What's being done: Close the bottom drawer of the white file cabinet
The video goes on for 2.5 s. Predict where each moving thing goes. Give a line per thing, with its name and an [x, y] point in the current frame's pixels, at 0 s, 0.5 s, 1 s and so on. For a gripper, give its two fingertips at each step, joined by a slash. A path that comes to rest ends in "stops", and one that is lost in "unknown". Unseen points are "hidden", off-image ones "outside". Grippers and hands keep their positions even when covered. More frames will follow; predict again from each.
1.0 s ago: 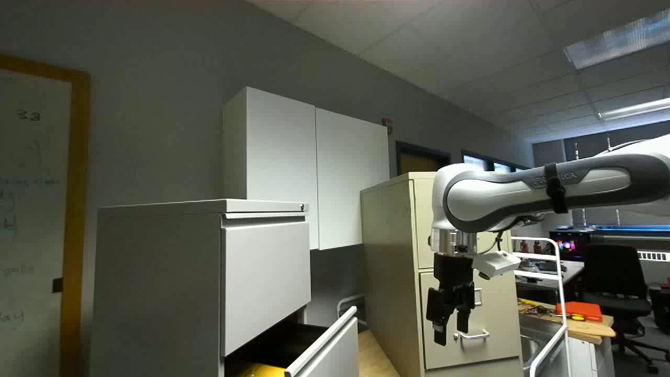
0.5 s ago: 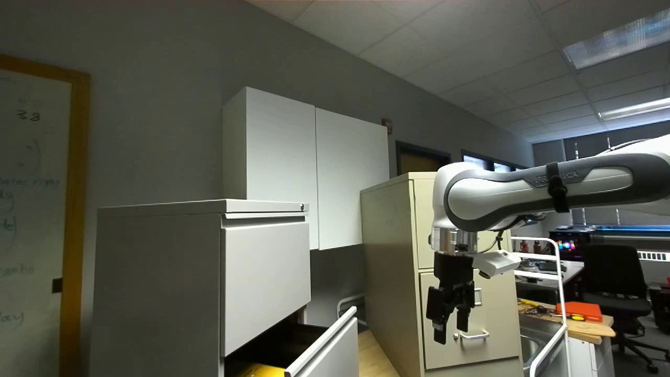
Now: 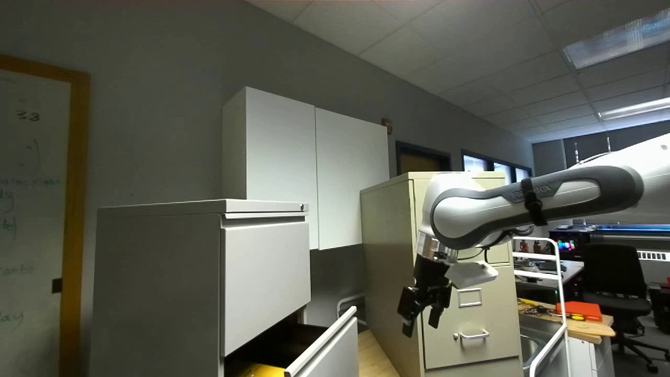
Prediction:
white file cabinet bottom drawer: [309, 352] [309, 352] [309, 352] [303, 352] [297, 352] [292, 352]
gripper: [434, 326]/[410, 334] [396, 339]/[376, 341] [376, 337]/[372, 336] [349, 324]/[349, 324] [337, 316]/[337, 316] [317, 322]/[317, 322]

